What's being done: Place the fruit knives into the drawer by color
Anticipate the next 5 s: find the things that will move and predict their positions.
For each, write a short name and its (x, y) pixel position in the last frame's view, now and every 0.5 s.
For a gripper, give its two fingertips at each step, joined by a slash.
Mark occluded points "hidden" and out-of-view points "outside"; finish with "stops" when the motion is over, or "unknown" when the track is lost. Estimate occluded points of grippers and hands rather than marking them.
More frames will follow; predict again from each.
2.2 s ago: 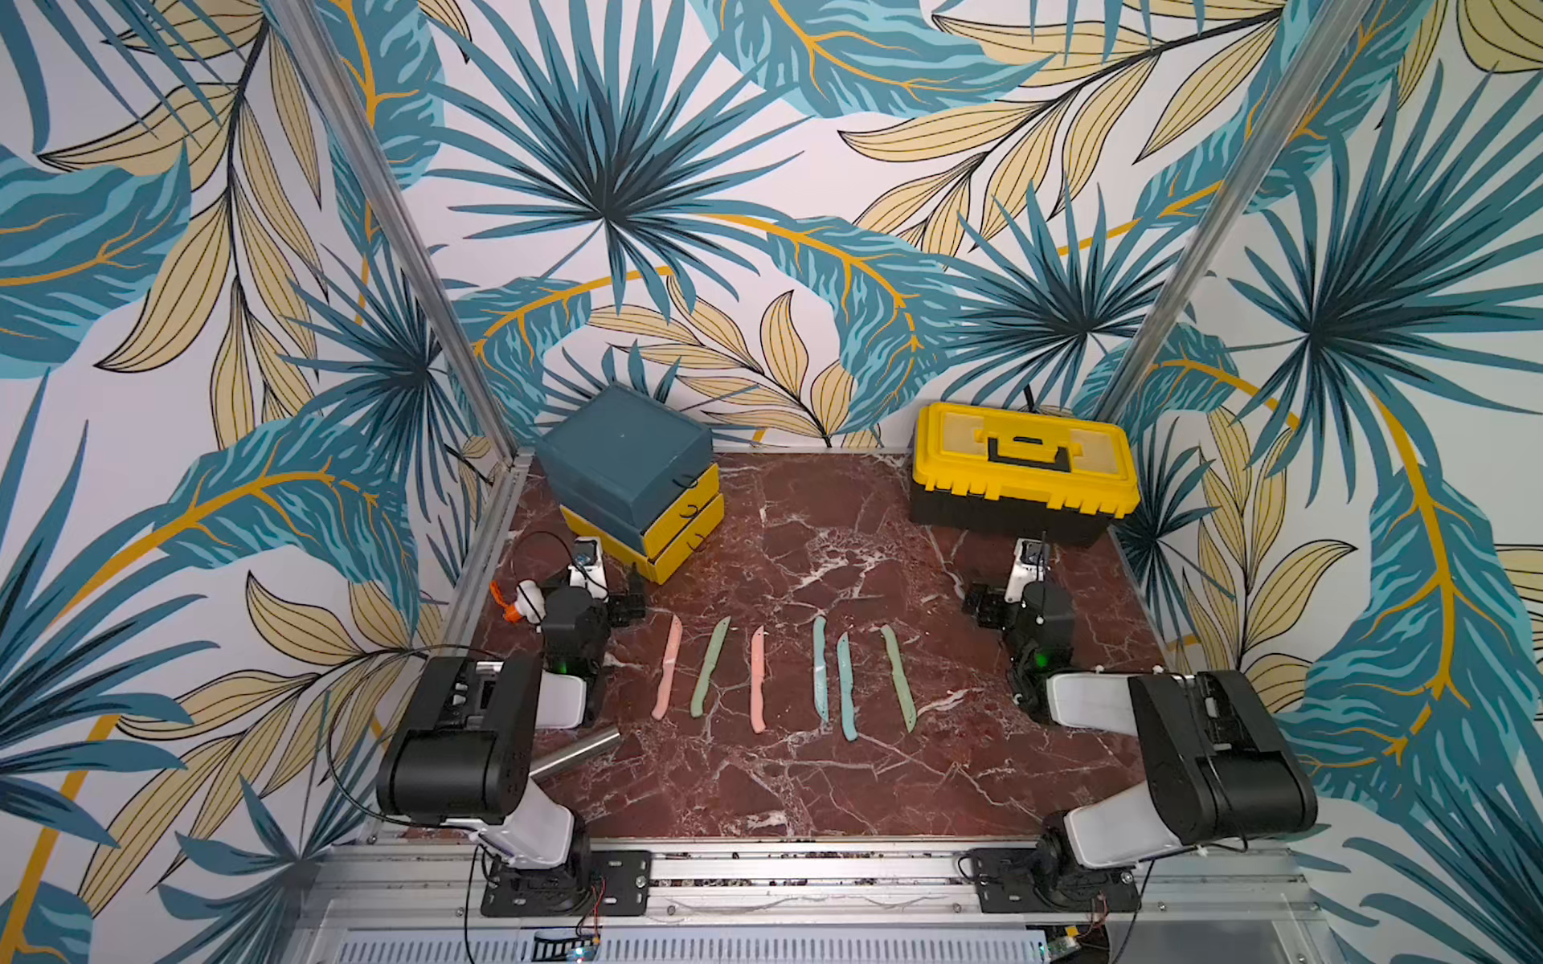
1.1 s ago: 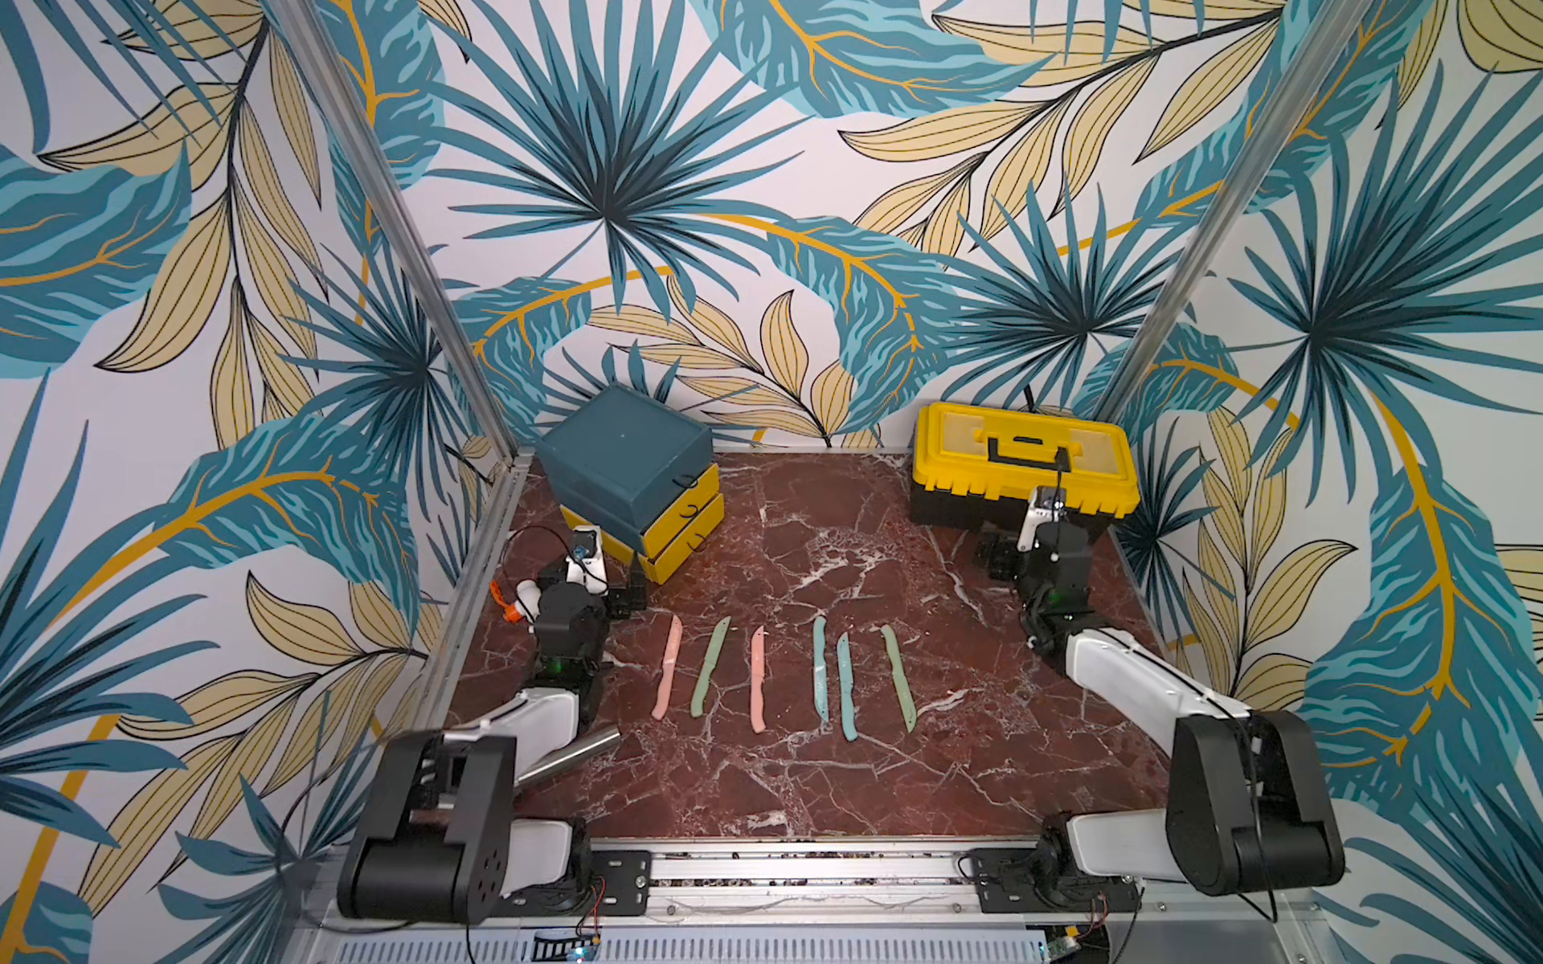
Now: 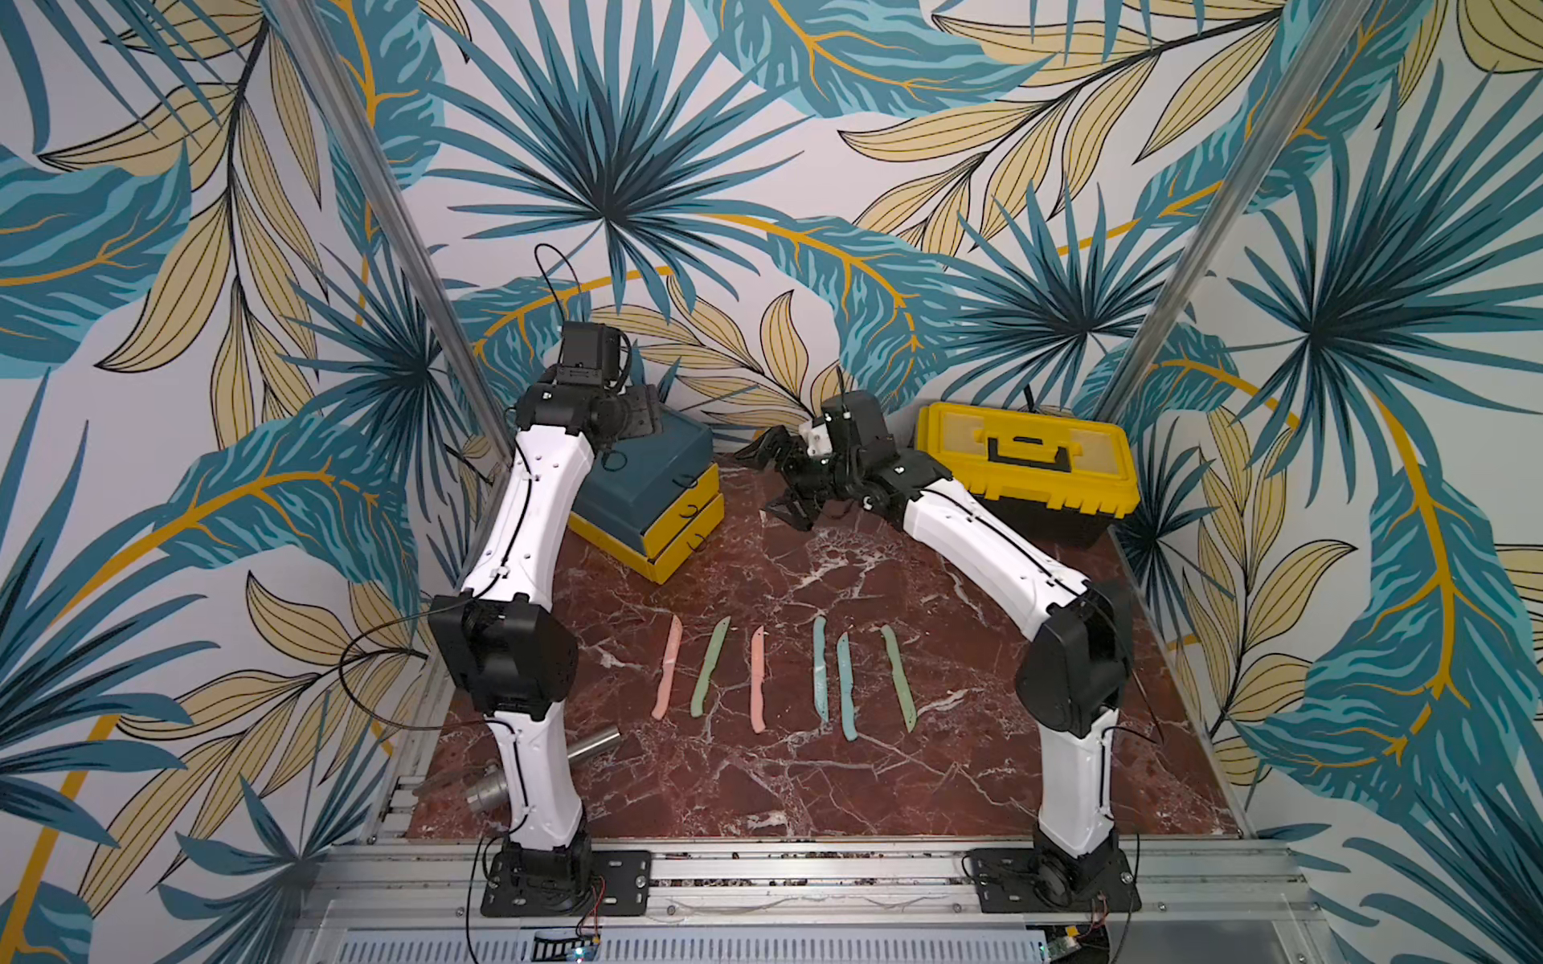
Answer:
robot's left gripper: (603, 419)/(649, 411) (626, 433)/(629, 431) stops
robot's right gripper: (731, 459)/(761, 504) (687, 464)/(704, 495) (675, 477)/(690, 503) (683, 470)/(692, 488) (691, 469)/(695, 477) (689, 464)/(693, 474) (685, 467)/(687, 472) (685, 469)/(685, 470) (704, 497)/(704, 498) (687, 443)/(694, 464) (687, 474)/(697, 491)

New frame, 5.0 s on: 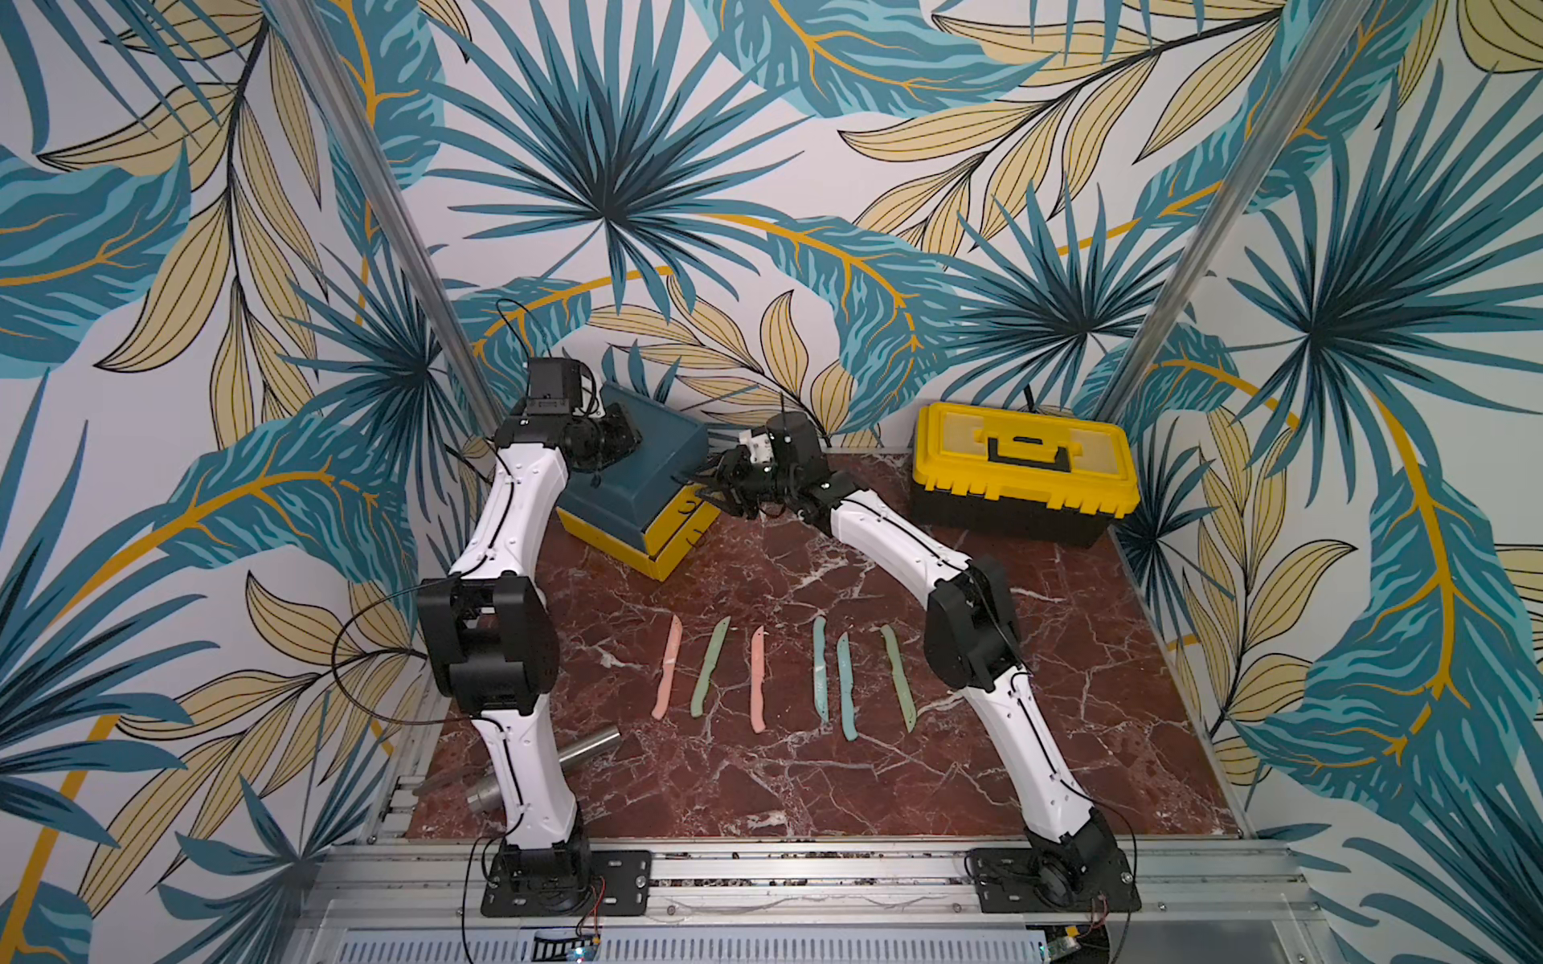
teal drawer: (634, 468) (634, 468) (638, 469) (646, 473) (663, 480) (681, 485) stops
robot's left gripper: (635, 440)/(638, 438) (634, 441)/(638, 439) (634, 441)/(638, 439) (633, 442)/(637, 439) (631, 442)/(635, 439) (631, 442)/(635, 439) (629, 442)/(641, 434) (613, 445)/(654, 418) (654, 491)/(713, 475) (672, 617)/(735, 613) (689, 665)/(751, 666)
robot's right gripper: (687, 474)/(697, 491) (687, 470)/(693, 481) (685, 477)/(686, 478) (692, 485)/(692, 487) (722, 500)/(723, 502) (741, 504)/(742, 505) (756, 487)/(782, 520) (835, 595)/(880, 611) (871, 679)/(915, 680) (843, 704)/(883, 701) (840, 697)/(865, 695)

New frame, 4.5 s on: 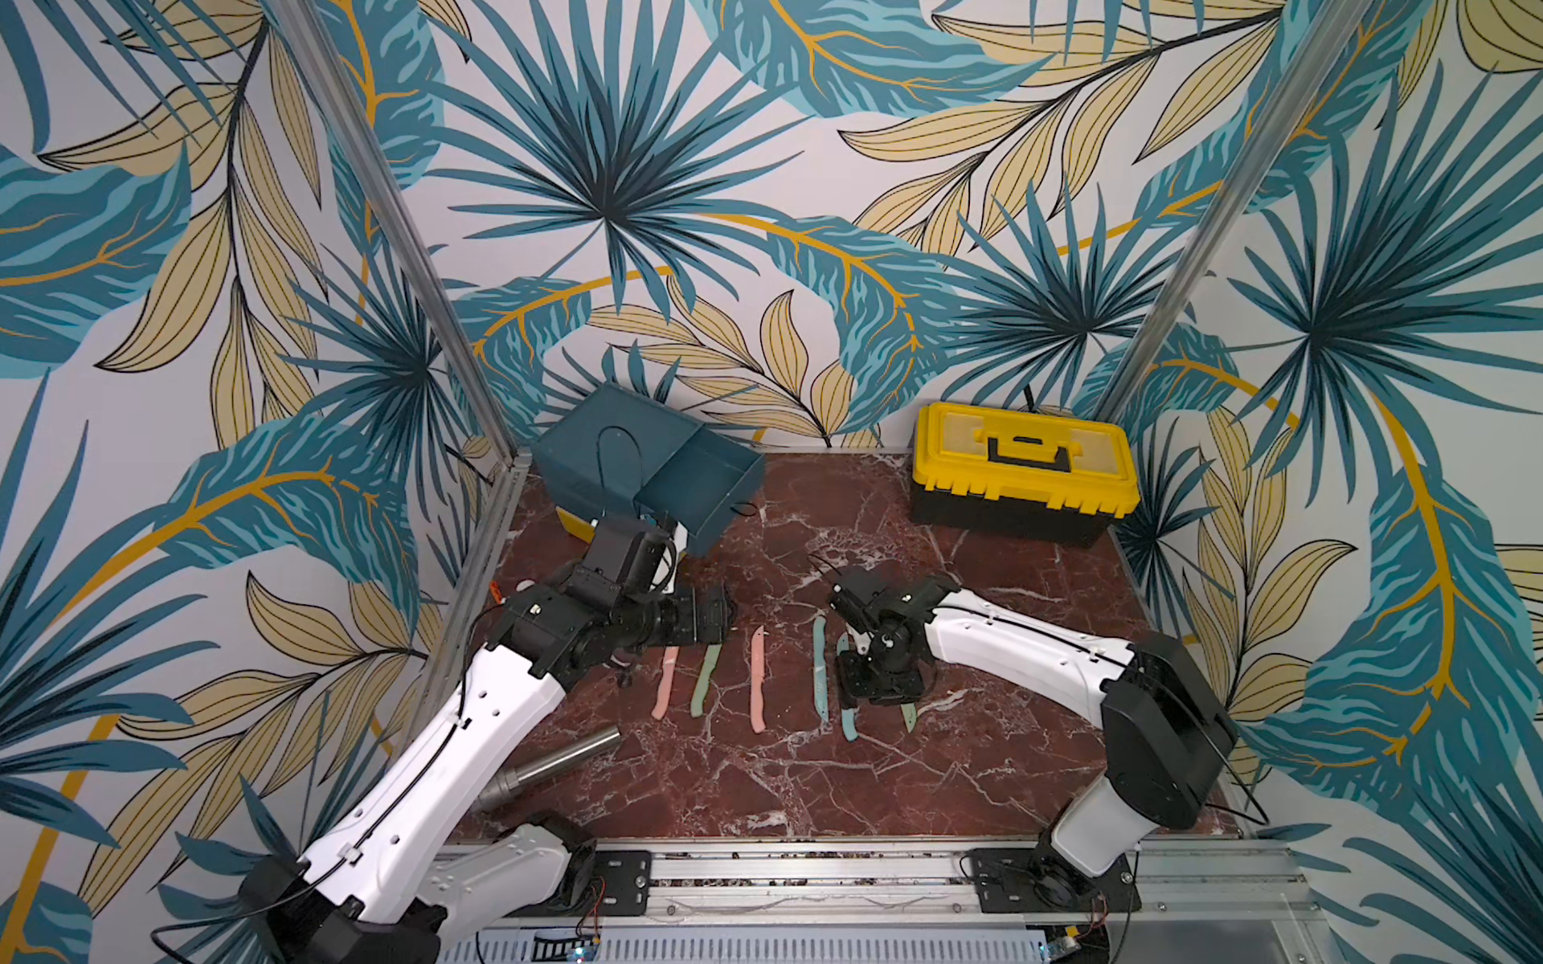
light blue fruit knife: (846, 687) (844, 686) (843, 685) (841, 684) (843, 681) (849, 665) (855, 649) (856, 613) stops
robot's left gripper: (671, 616)/(735, 612) (689, 665)/(751, 666) (693, 657)/(755, 657) (700, 650)/(761, 649) (702, 650)/(763, 648) (698, 654)/(758, 650) (701, 651)/(761, 647) (709, 647)/(769, 646) (723, 629)/(782, 631) stops
robot's right gripper: (843, 704)/(883, 701) (840, 697)/(865, 695) (849, 689)/(854, 688) (842, 682)/(863, 678) (838, 693)/(858, 691) (838, 699)/(852, 696) (850, 672)/(860, 669) (849, 616)/(870, 611) stops

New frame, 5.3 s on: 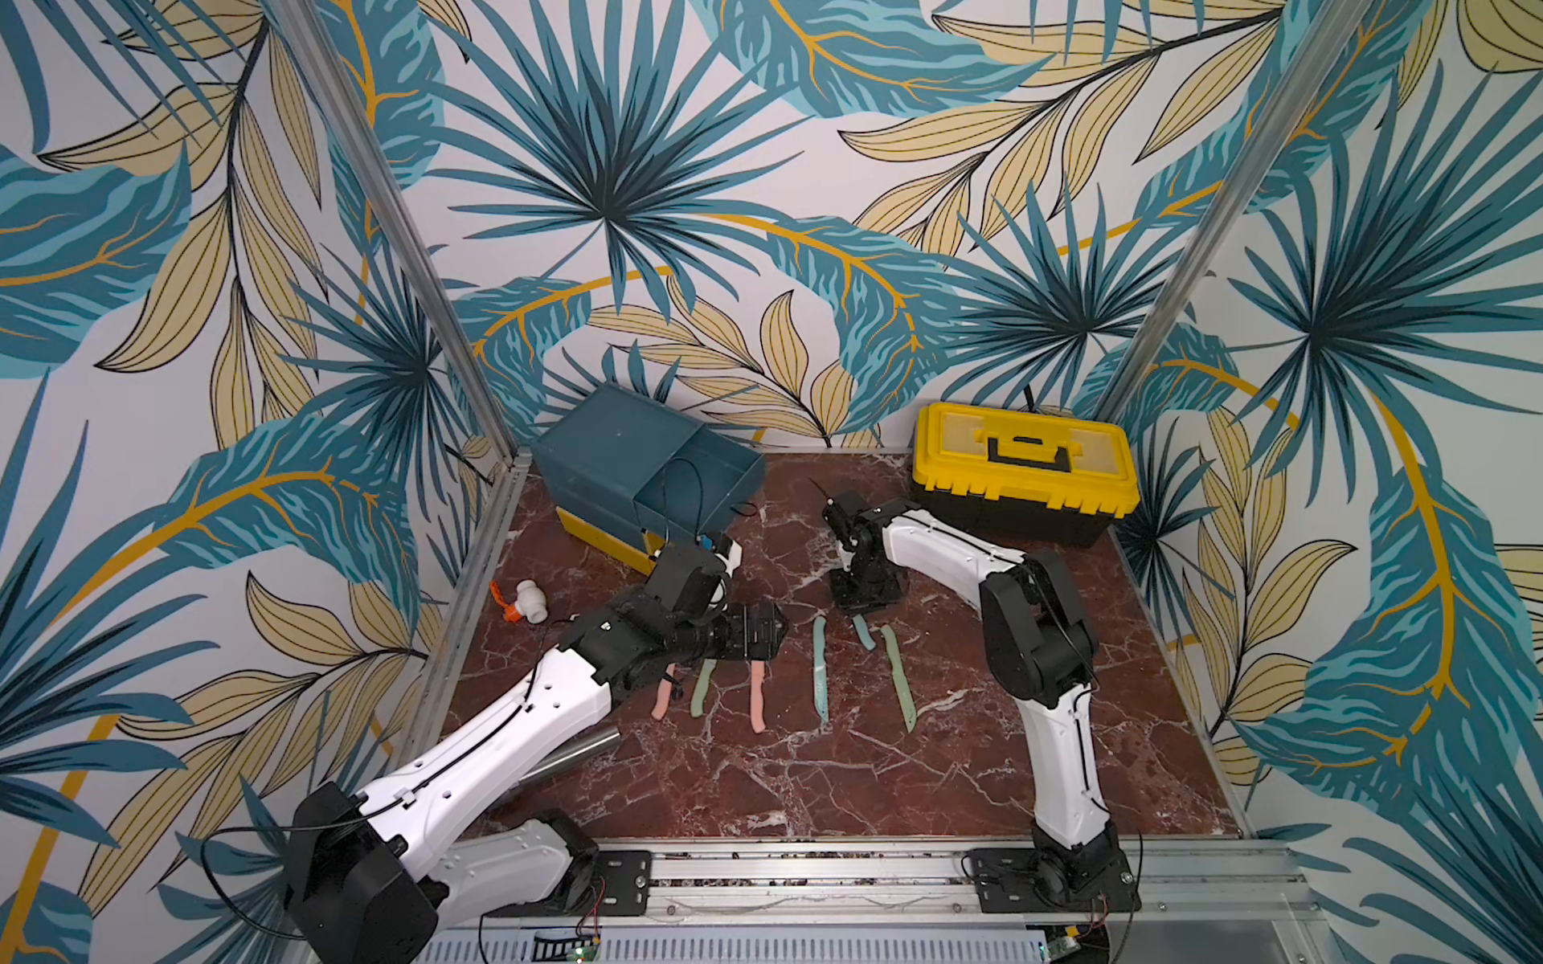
light blue fruit knife: (856, 605) (857, 590) (857, 567) (846, 559) (810, 484) (730, 453) (709, 455) (699, 488) stops
robot's left gripper: (729, 624)/(788, 625) (730, 622)/(789, 623) (730, 621)/(789, 623) (723, 601)/(784, 606) (674, 508)/(737, 503) (661, 509)/(725, 502) (648, 514)/(712, 505) (643, 547)/(706, 539) (685, 619)/(742, 620) (710, 642)/(763, 643) (710, 642)/(764, 643)
robot's right gripper: (851, 614)/(860, 613) (858, 603)/(866, 602) (853, 574)/(863, 575) (837, 578)/(845, 583) (800, 482)/(806, 490) (723, 451)/(728, 459) (702, 440)/(712, 461) (718, 457)/(734, 474) (810, 596)/(833, 604) (808, 653)/(835, 657) (804, 643)/(826, 644)

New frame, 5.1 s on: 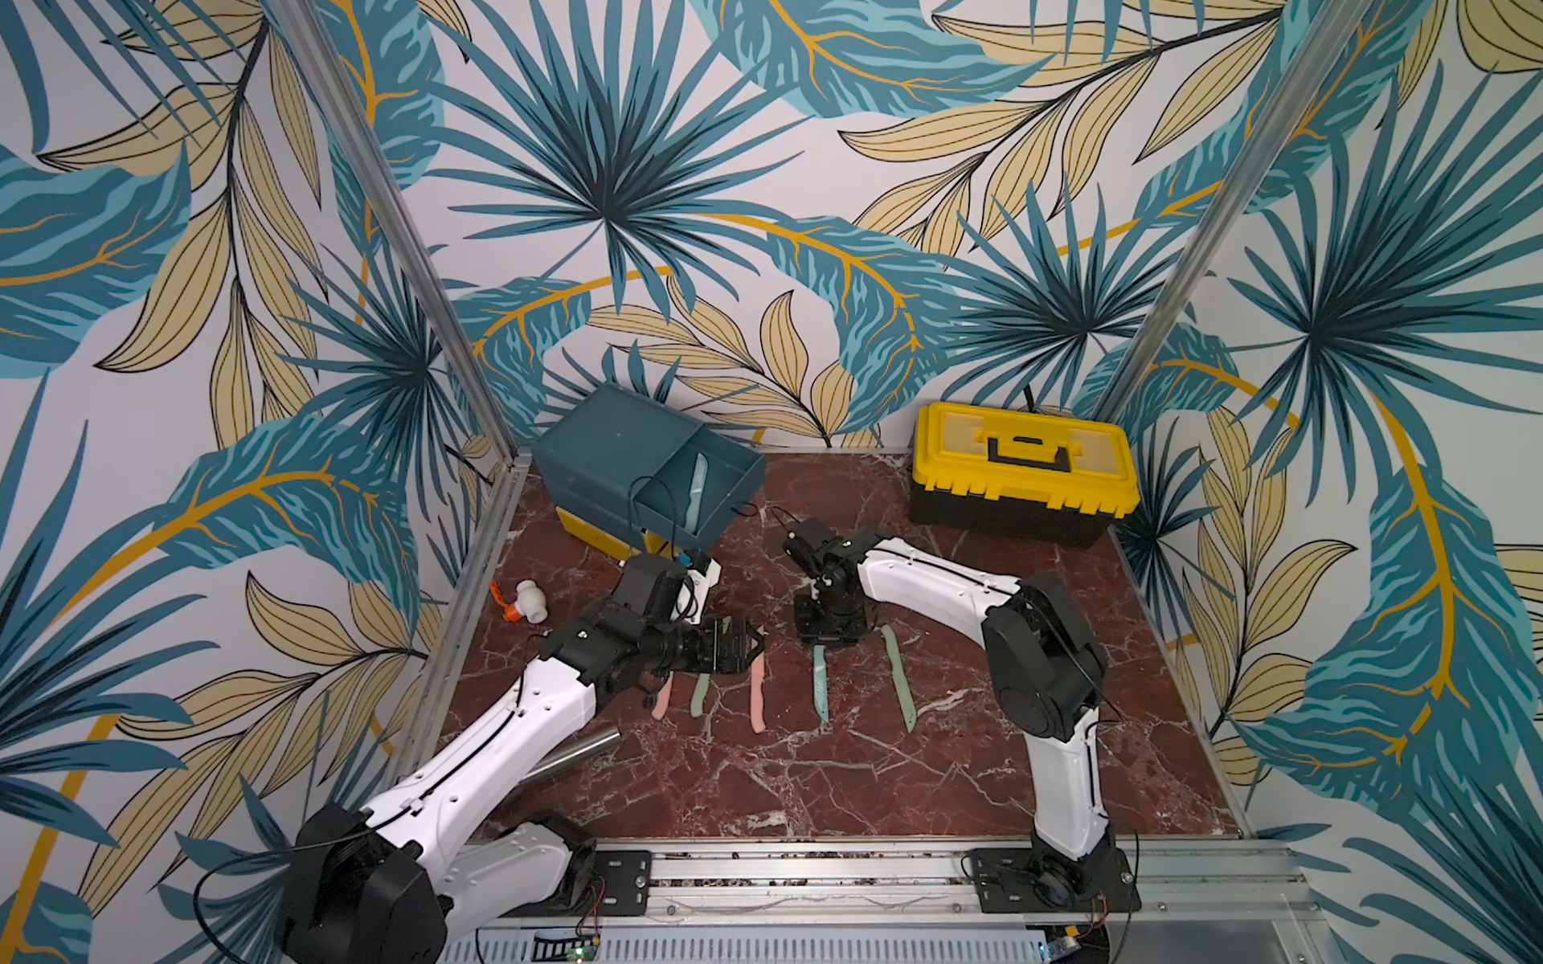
light blue fruit knife: (820, 670) (823, 668) (831, 663) (845, 656) (848, 656) (850, 654) (860, 643) (846, 631) (788, 544) (720, 493) (699, 473)
robot's left gripper: (710, 642)/(764, 643) (710, 641)/(763, 642) (712, 638)/(765, 639) (717, 638)/(770, 638) (718, 637)/(770, 637) (719, 637)/(771, 636) (719, 635)/(771, 635) (722, 616)/(775, 623) (682, 542)/(740, 554) (643, 502)/(704, 506) (644, 502)/(704, 504)
robot's right gripper: (806, 646)/(828, 646) (811, 658)/(828, 657) (824, 655)/(835, 654) (835, 647)/(850, 645) (840, 647)/(848, 645) (841, 646)/(849, 645) (855, 628)/(864, 627) (842, 630)/(851, 634) (789, 513)/(796, 519) (720, 474)/(725, 481) (697, 445)/(708, 466)

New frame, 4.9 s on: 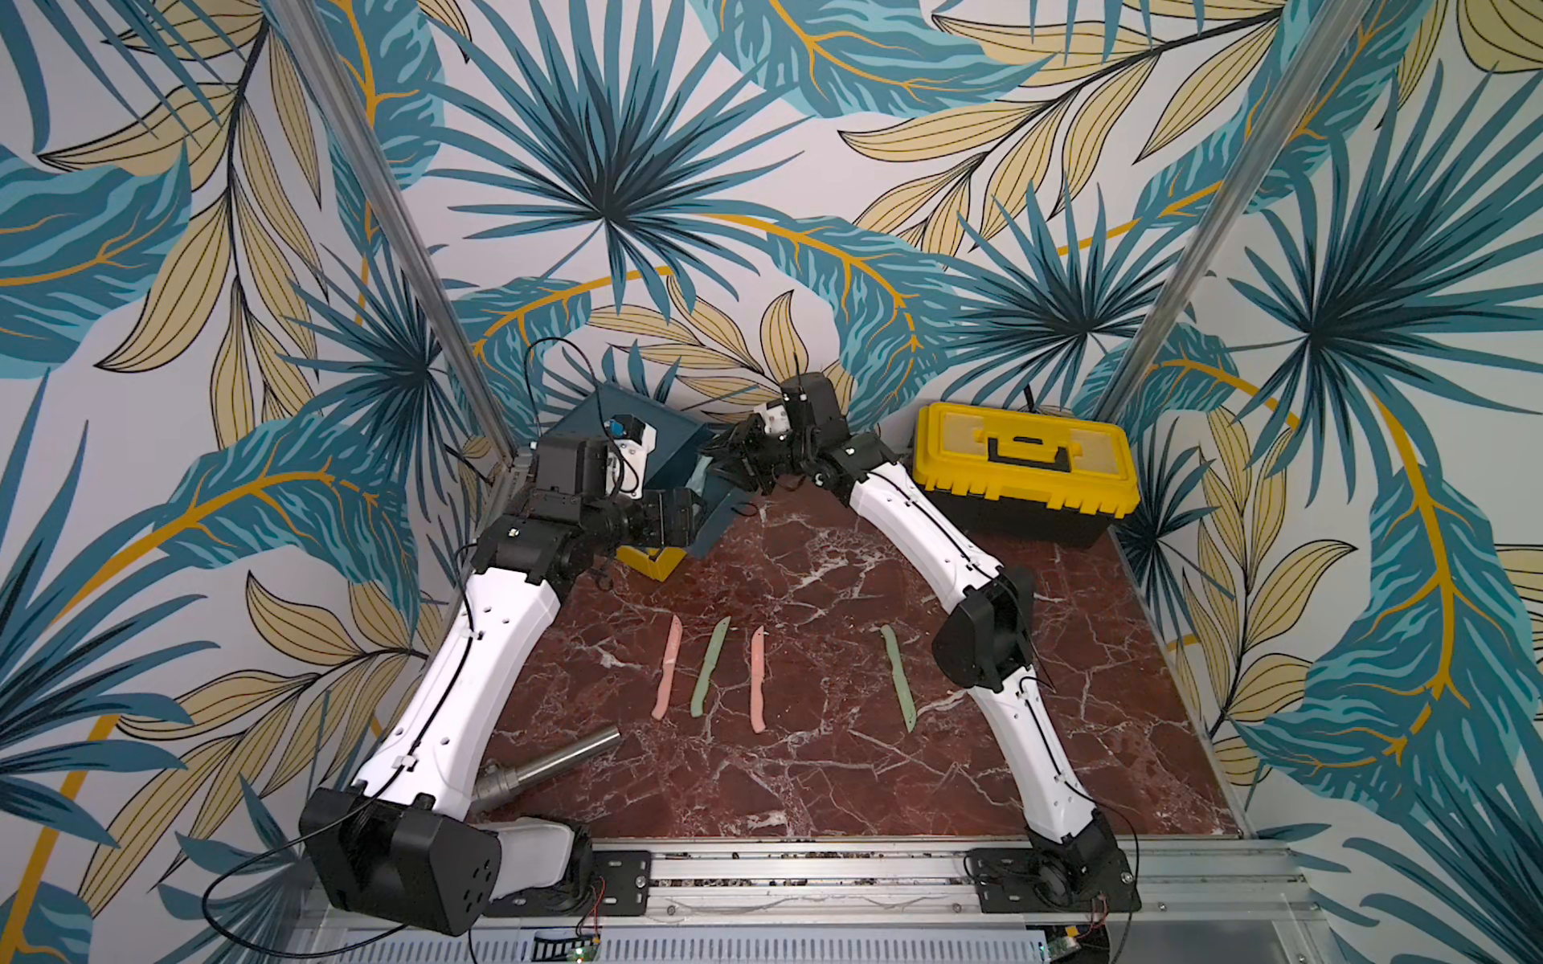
teal drawer: (687, 487) (687, 487) (687, 487) (687, 487) (673, 482) (656, 477) (641, 472) stops
light blue fruit knife: (702, 470) (685, 494) (685, 494) (685, 494) (677, 489) hidden hidden hidden hidden hidden hidden
robot's left gripper: (645, 503)/(705, 505) (623, 430)/(674, 423) (622, 417)/(622, 417) (615, 428)/(615, 428) (619, 427)/(619, 426) (620, 428)/(620, 428) stops
robot's right gripper: (699, 448)/(709, 467) (707, 450)/(712, 457) (746, 482)/(746, 483) (763, 489)/(764, 490) (738, 506)/(738, 506) (688, 497)/(688, 498) (692, 495)/(692, 496) (660, 486)/(661, 487) (679, 494)/(691, 511) (680, 495)/(690, 509) (683, 508)/(693, 522)

